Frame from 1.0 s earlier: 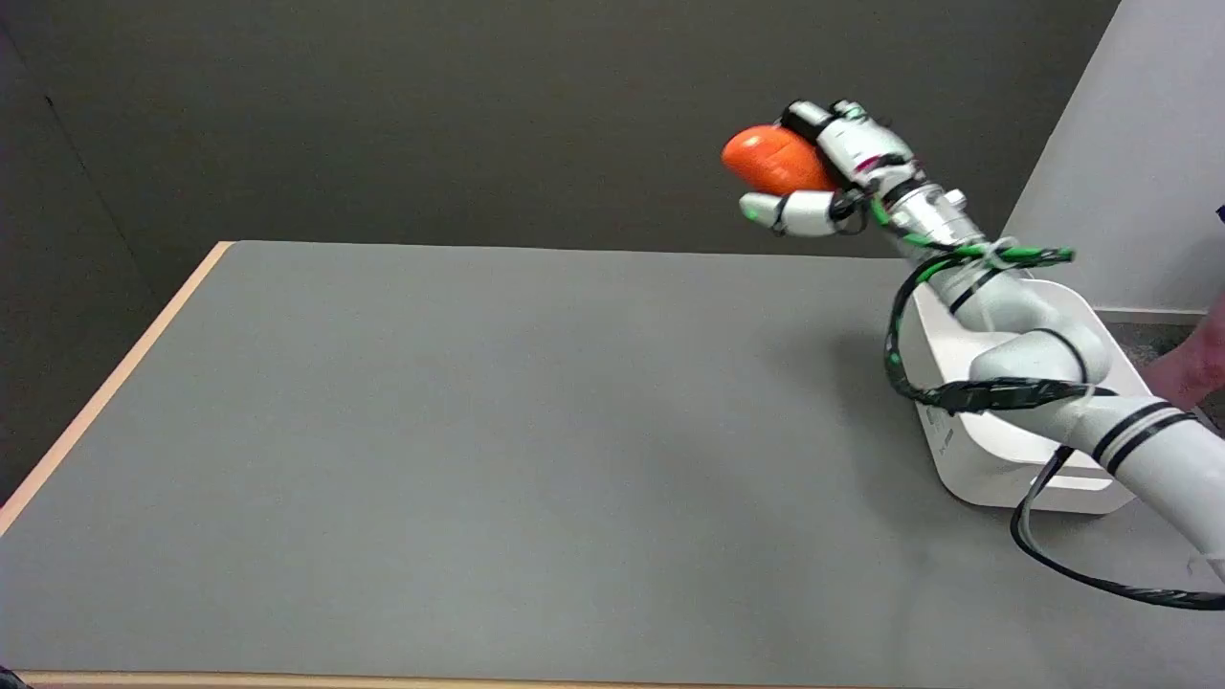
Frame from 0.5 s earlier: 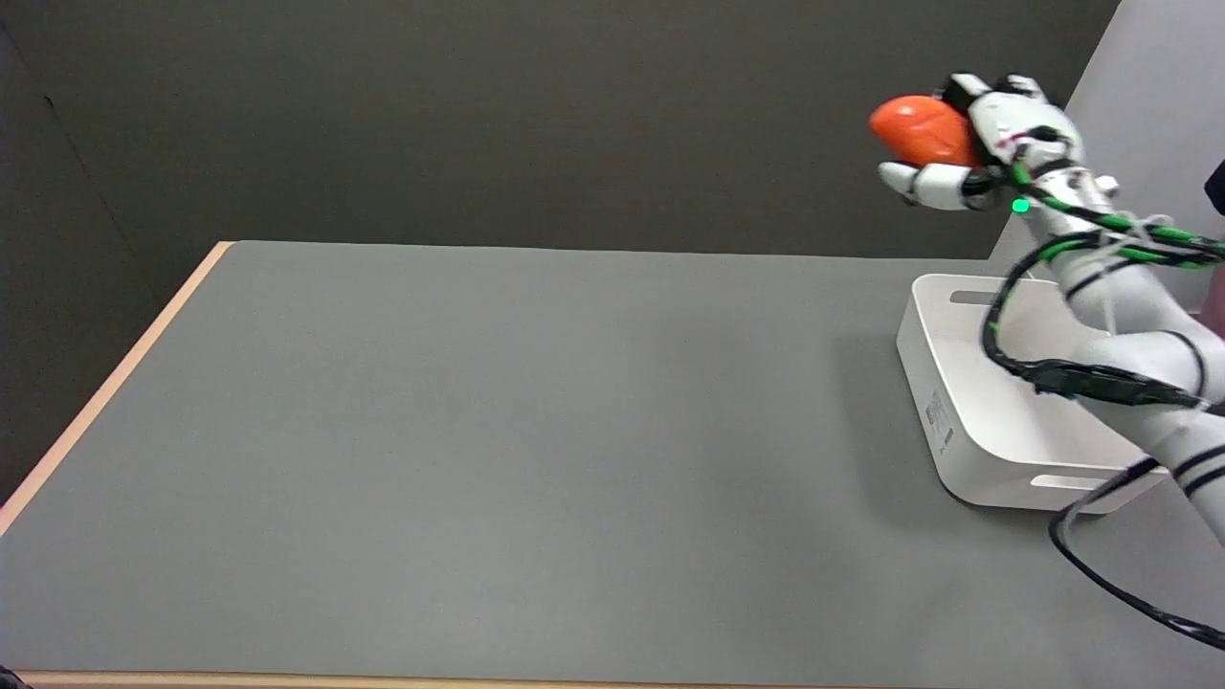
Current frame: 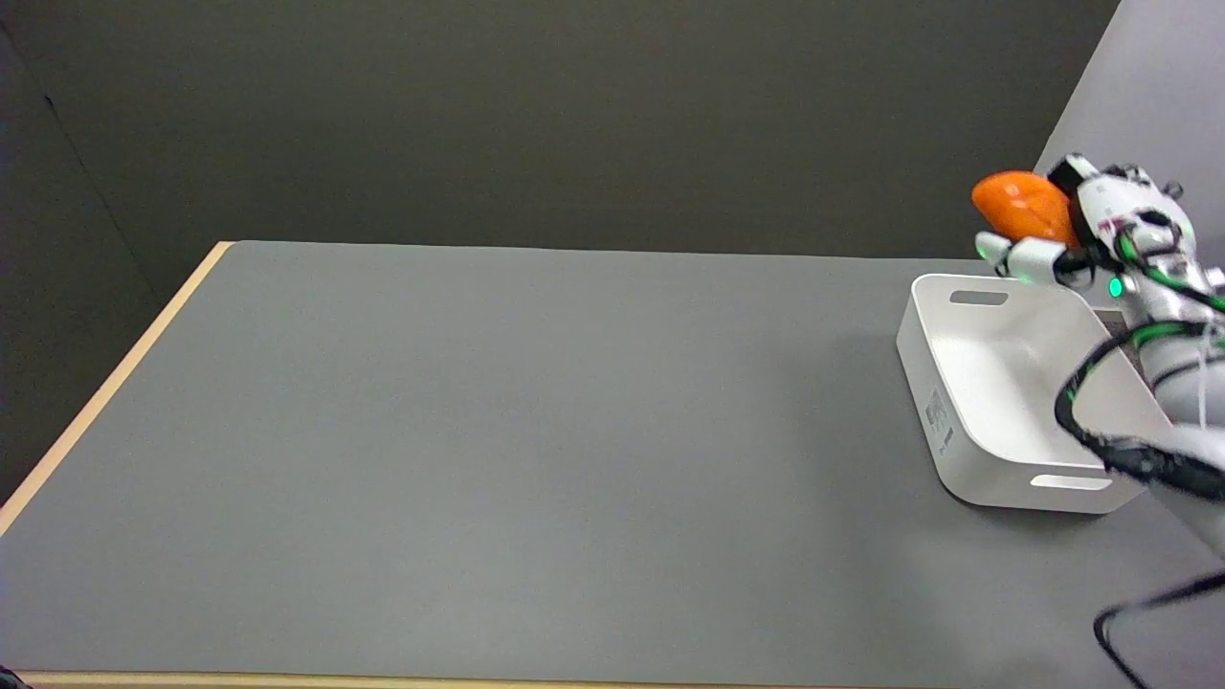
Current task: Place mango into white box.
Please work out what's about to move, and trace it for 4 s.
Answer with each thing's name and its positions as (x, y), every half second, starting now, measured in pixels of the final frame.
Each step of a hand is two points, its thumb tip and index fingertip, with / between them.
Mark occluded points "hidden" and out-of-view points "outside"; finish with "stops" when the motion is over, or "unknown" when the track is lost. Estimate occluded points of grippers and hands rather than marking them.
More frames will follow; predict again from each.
orange mango: (1028, 211) (1053, 282) (1043, 313) (1003, 335) (971, 351) stops
white five-fingered robot hand: (980, 243)/(1059, 172) (998, 306)/(1083, 242) (995, 336)/(1069, 274) (978, 346)/(1038, 277) (981, 339)/(1055, 266) (1022, 313)/(1116, 256) (1091, 295)/(1186, 268) (1129, 274)/(1220, 257) (1129, 232)/(1221, 207)

